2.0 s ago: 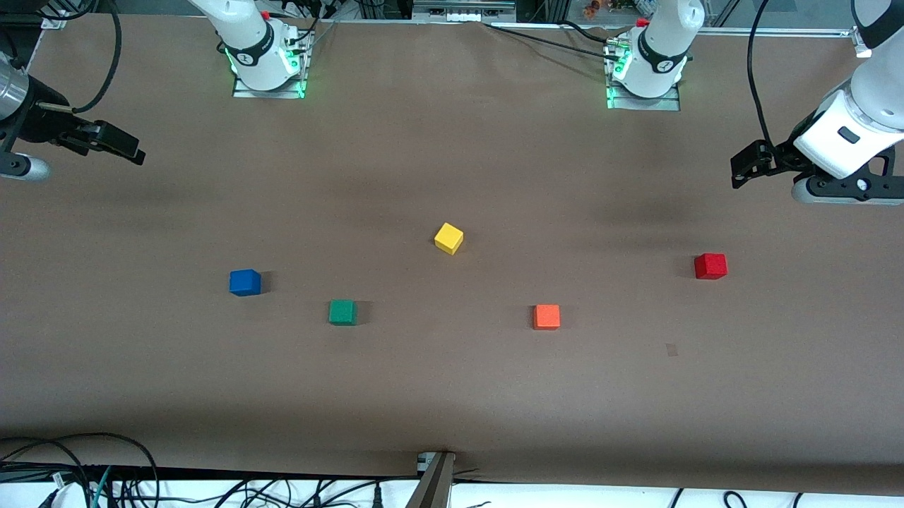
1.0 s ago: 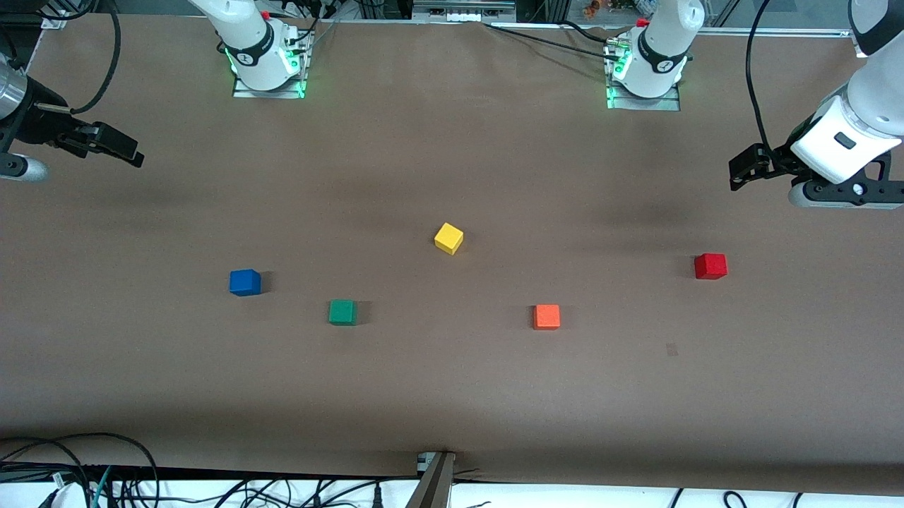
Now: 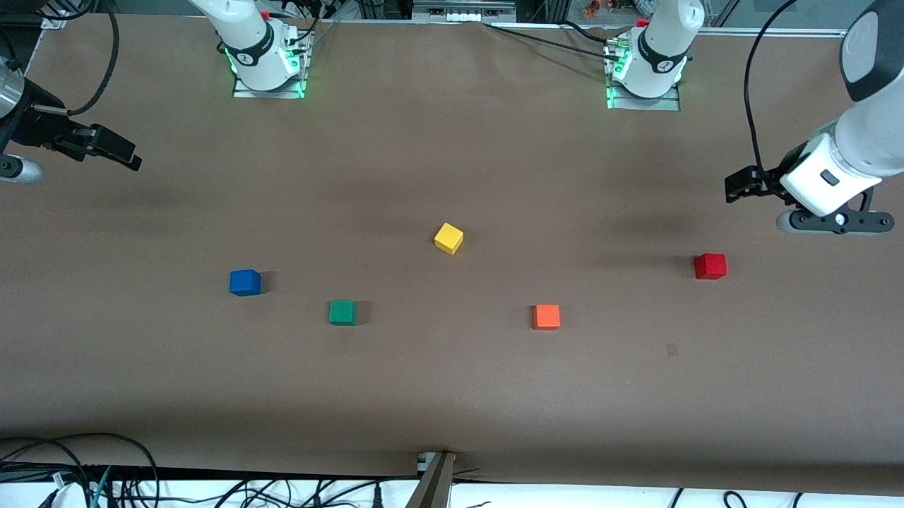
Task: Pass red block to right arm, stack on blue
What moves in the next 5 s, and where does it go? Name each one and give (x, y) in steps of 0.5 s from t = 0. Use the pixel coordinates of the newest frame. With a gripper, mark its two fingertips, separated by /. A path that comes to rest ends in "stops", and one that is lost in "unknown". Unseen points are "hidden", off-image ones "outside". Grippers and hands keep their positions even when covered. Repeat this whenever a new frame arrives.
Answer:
red block: (710, 265) (710, 265) (710, 265) (710, 265) (710, 265) (710, 265) (696, 268) (673, 269) (593, 252) (519, 235) (469, 222)
robot's left gripper: (729, 196)/(782, 199) (743, 247)/(791, 250) (708, 266)/(750, 268) (698, 269)/(737, 271) (693, 270)/(730, 270) (696, 264)/(717, 264) (706, 266)/(729, 268) (663, 258)/(683, 273) (581, 233)/(593, 255) (516, 228)/(518, 254) (453, 207)/(456, 235)
robot's right gripper: (85, 157)/(136, 166) (85, 157)/(135, 166) (85, 158)/(135, 167) (85, 158)/(135, 167) (85, 158)/(135, 167) (85, 158)/(136, 167) (85, 158)/(136, 167) (82, 163)/(132, 172) (92, 173)/(142, 182) (118, 189)/(166, 189) (208, 200)/(237, 196)

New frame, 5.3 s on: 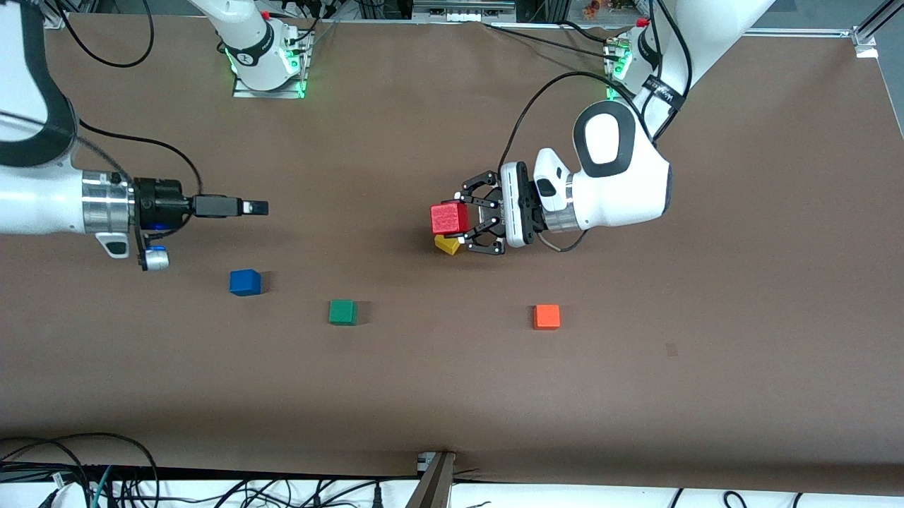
red block: (449, 217) (427, 214) (416, 215) (415, 216) (414, 215) (412, 214) (410, 213) (392, 223) (340, 237) (275, 240) (258, 252)
robot's left gripper: (443, 206)/(446, 234) (420, 201)/(424, 230) (410, 204)/(414, 233) (410, 204)/(414, 233) (407, 203)/(411, 232) (405, 202)/(409, 232) (404, 202)/(408, 232) (403, 200)/(408, 236) (406, 191)/(414, 242) (413, 194)/(423, 243) (433, 202)/(442, 251)
robot's right gripper: (255, 208)/(267, 208) (310, 233)/(296, 236) (364, 237)/(346, 232) (389, 228)/(372, 221) (420, 220)/(402, 214) (420, 222)/(401, 217) (418, 222)/(406, 219) (412, 226)/(399, 224) (343, 245)/(332, 242) (271, 248)/(274, 244) (209, 264)/(226, 259)

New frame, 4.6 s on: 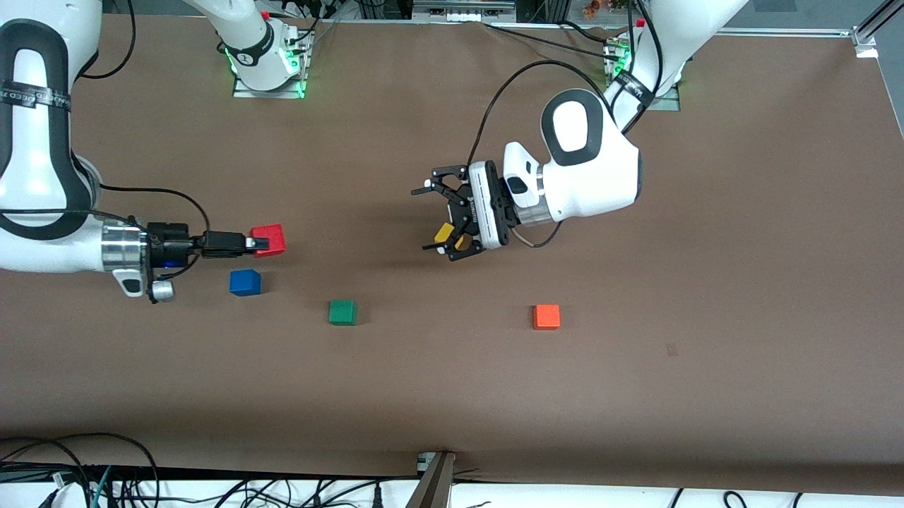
red block: (268, 240) (256, 254) (244, 267) (234, 277) stops
robot's left gripper: (415, 195)/(425, 245) (433, 200)/(443, 249) (457, 174)/(468, 224) (490, 162)/(513, 207) (555, 157)/(596, 188) (677, 192)/(727, 206) (731, 186)/(785, 182) (740, 174)/(796, 169) (733, 166)/(792, 163) stops
robot's right gripper: (263, 249)/(268, 245) (206, 267)/(223, 262) (221, 286)/(242, 281) (217, 283)/(239, 279) (216, 284)/(238, 280) (222, 284)/(244, 280) (221, 285)/(243, 282) (220, 287)/(242, 283) (220, 287)/(242, 283) (220, 287)/(242, 283) (210, 286)/(248, 281)

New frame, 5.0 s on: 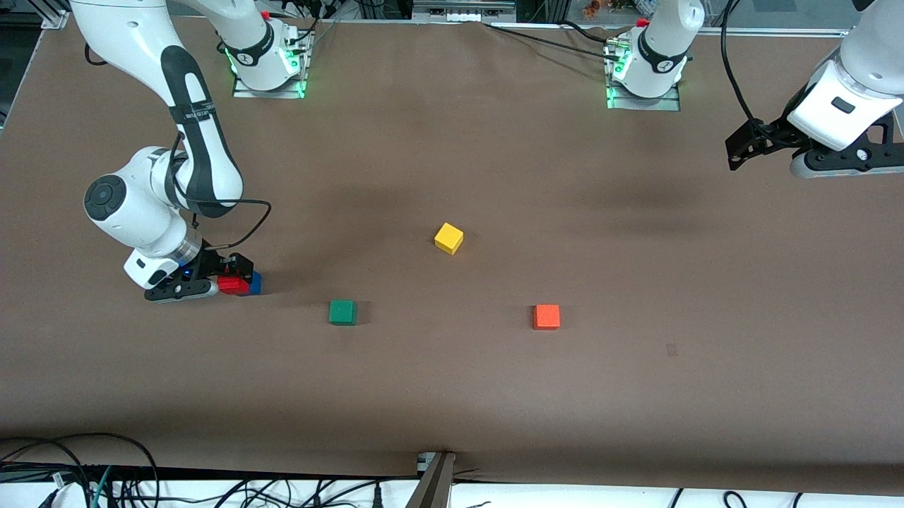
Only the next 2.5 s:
robot's right gripper: (210, 286)/(248, 281) (194, 285)/(234, 278) (127, 238)/(176, 229) (91, 223)/(148, 214) (90, 185)/(143, 181) (88, 151)/(143, 147)

